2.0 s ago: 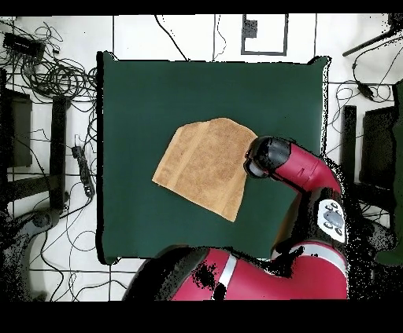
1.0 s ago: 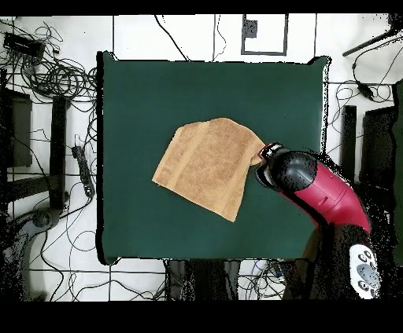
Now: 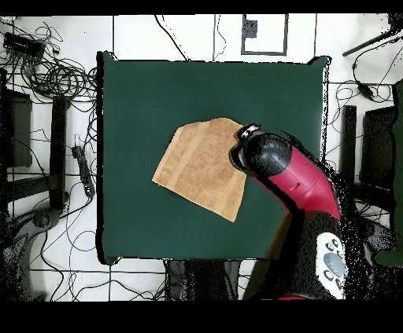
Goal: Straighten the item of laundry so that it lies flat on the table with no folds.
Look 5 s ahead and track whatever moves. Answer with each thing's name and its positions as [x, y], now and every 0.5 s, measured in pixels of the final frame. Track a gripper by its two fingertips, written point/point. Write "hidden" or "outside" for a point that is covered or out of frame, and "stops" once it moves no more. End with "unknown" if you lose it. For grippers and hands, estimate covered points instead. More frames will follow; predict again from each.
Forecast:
gripper: [254, 136]/[262, 147] [238, 129]/[245, 140] [234, 130]/[240, 142] [223, 139]/[230, 152] [216, 146]/[222, 158] [200, 152]/[204, 164] [189, 155]/[193, 168] [195, 150]/[198, 162] [205, 138]/[208, 151] [208, 137]/[210, 150] [204, 140]/[206, 153]

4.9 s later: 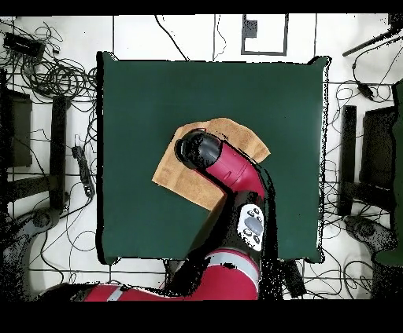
gripper: [204, 140]/[206, 152] [202, 140]/[204, 152] [200, 139]/[201, 152] [195, 138]/[197, 151] [191, 138]/[193, 151] [188, 138]/[189, 151] [186, 138]/[187, 151] [183, 140]/[184, 153] [183, 144]/[184, 157] stops

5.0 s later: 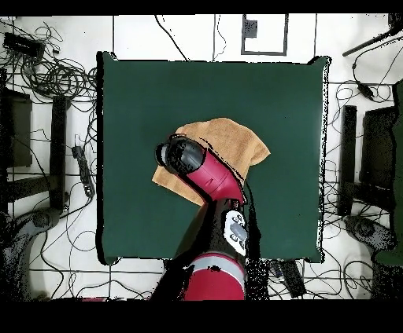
gripper: [181, 145]/[182, 157] [181, 141]/[182, 154] [179, 146]/[179, 157] [178, 146]/[179, 158] [178, 146]/[178, 158] [177, 146]/[178, 158] [177, 147]/[178, 158] [178, 153]/[178, 153] stops

